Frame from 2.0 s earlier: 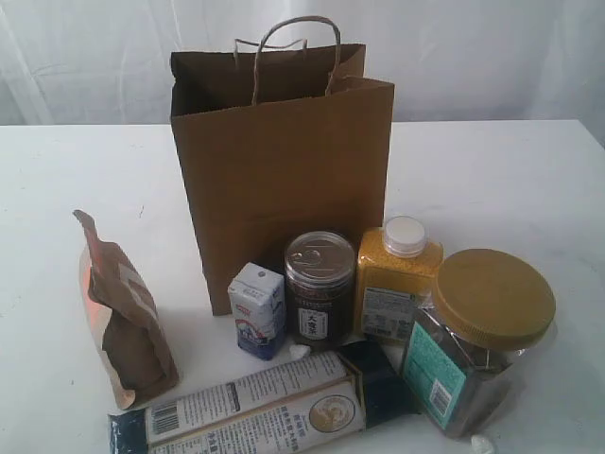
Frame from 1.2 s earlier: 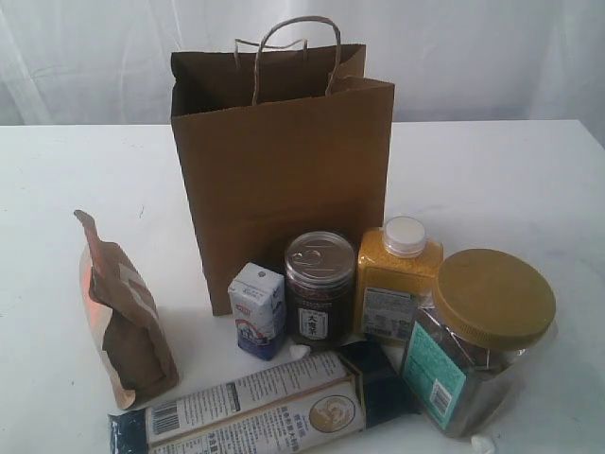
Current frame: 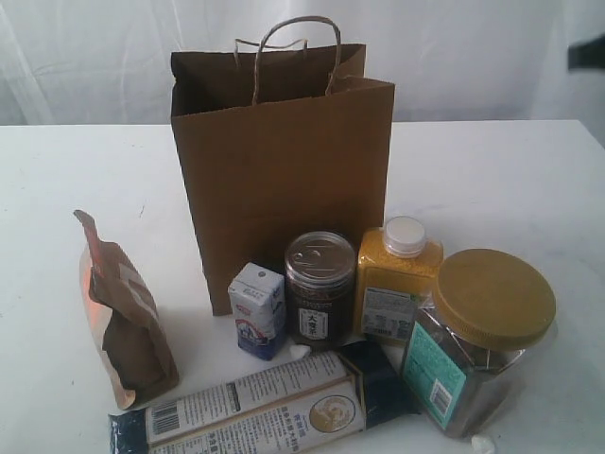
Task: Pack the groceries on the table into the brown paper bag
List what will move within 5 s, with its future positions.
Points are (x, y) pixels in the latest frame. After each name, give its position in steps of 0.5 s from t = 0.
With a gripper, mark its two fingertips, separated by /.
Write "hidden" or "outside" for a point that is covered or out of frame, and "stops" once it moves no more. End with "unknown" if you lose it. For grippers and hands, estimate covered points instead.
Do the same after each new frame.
yellow grain bottle with white cap: (398, 282) (398, 282) (398, 282) (398, 282) (398, 282) (398, 283) (396, 286) (398, 286) (405, 283) (359, 246) (300, 200)
clear jar with gold lid: (477, 342) (477, 342) (477, 342) (477, 342) (477, 342) (479, 344) (482, 348) (485, 351) (494, 360) (499, 364) (503, 366)
robot's right gripper: outside (484, 125)/(484, 125) (405, 223)/(411, 206) (398, 253)/(416, 193) (387, 268)/(406, 210) (385, 290)/(402, 235) (393, 306)/(405, 266) (392, 306)/(405, 267) (396, 302)/(413, 264) (406, 278)/(428, 237) (318, 198)/(353, 163)

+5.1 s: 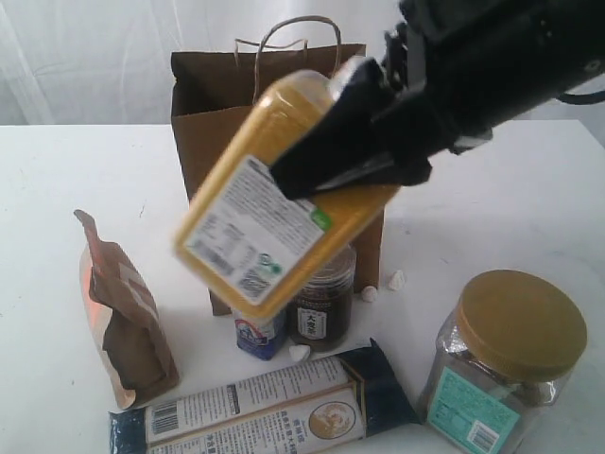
yellow grain bottle with white cap: (288, 191) (220, 90) (267, 34) (290, 10) (285, 34) (304, 42) (310, 40) (310, 50) (316, 57) hidden hidden
brown paper bag with handles: (283, 175) (283, 175) (283, 175) (280, 174) (276, 171) (284, 170) (292, 169) (294, 169) (300, 170) (299, 166) (290, 158)
robot's right gripper: (273, 172)/(310, 141) outside outside outside outside (288, 8)/outside (282, 14)/outside (275, 20)/outside (273, 15)/outside (272, 7)/outside outside

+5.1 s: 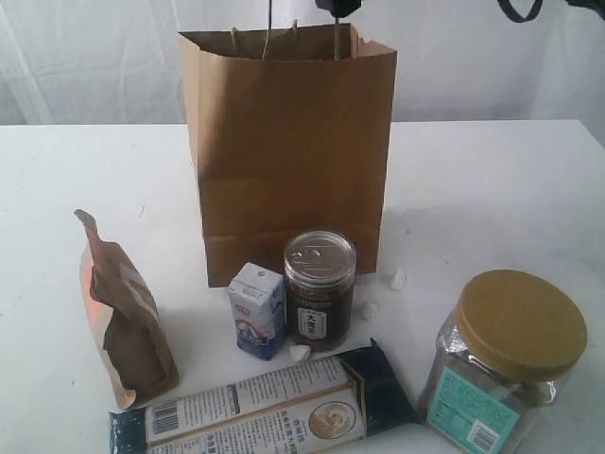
dark tea can with silver lid: (320, 290) (320, 290) (320, 290) (320, 290) (319, 290) (316, 290) (309, 289) (309, 289) (308, 290) (307, 291) (304, 294)
brown paper bag with handles: (288, 156) (293, 175) stops
clear jar with gold lid: (504, 367) (504, 367) (504, 367) (504, 367) (510, 367) (517, 367) stops
small blue and white milk carton: (257, 311) (257, 311) (257, 311) (257, 311) (257, 311) (255, 312) (249, 313) (249, 313) (247, 314) (246, 314) (242, 312)
robot's right gripper: outside (267, 82)/(326, 37) (288, 144)/(331, 72) (348, 223)/(403, 172) (354, 338)/(415, 293) (288, 302)/(351, 260) (282, 285)/(346, 249) (282, 284)/(344, 249) (288, 295)/(341, 264) (288, 296)/(342, 269) (297, 295)/(341, 273)

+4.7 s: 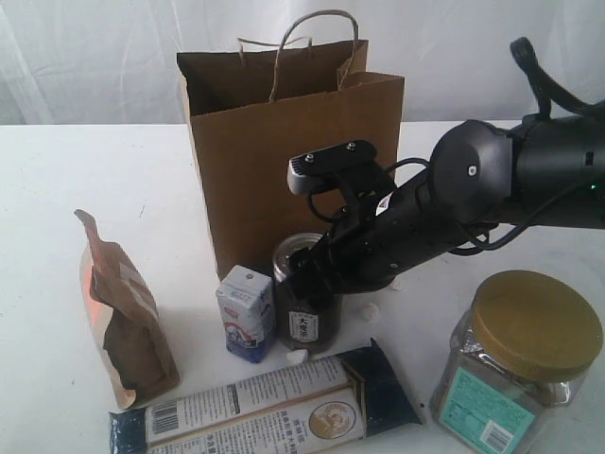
dark tea can with silver lid: (307, 292) (303, 294) (298, 296) (297, 295) (300, 292) (299, 292) (294, 294) (291, 288) (258, 227) (151, 33) (192, 47)
small blue and white milk carton: (246, 314) (241, 312) (236, 309) (233, 308) (233, 308) (231, 308) (230, 308) stops
robot's right gripper: (288, 299)/(343, 271) (311, 279)/(327, 270) (297, 299)/(342, 268) (276, 278)/(346, 234) (265, 283)/(339, 249) (249, 274)/(323, 237) (261, 292)/(317, 262) (257, 279)/(316, 251) (222, 200)/(296, 186) outside outside

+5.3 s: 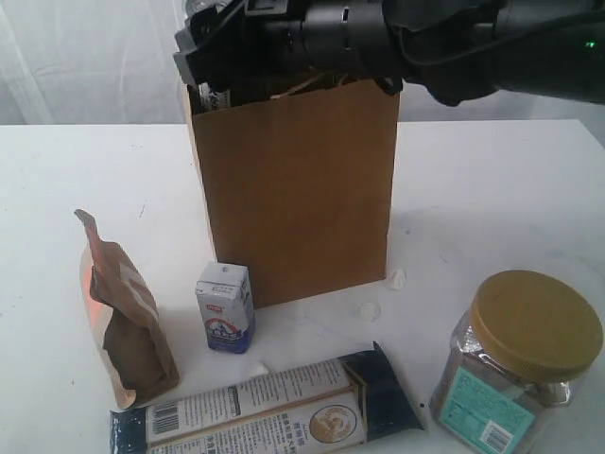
robot's right gripper: (186, 41)/(256, 13) (187, 49)/(255, 20) (185, 53)/(253, 23) (183, 53)/(252, 25) (175, 55)/(256, 26) (174, 55)/(257, 25) (148, 51)/(236, 21) outside outside outside outside

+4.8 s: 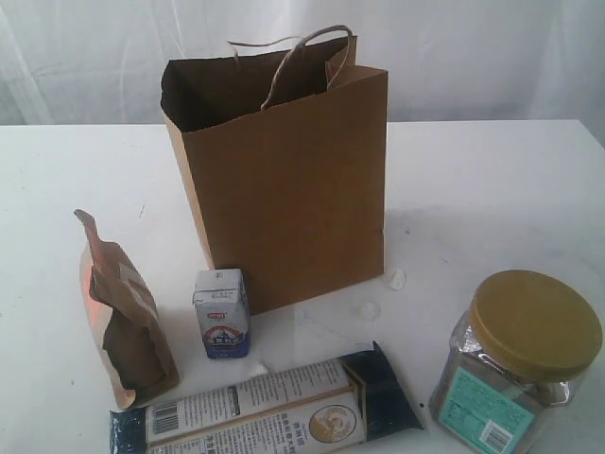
robot's right gripper: outside outside outside outside outside outside outside outside outside outside (519, 270)/(544, 247)

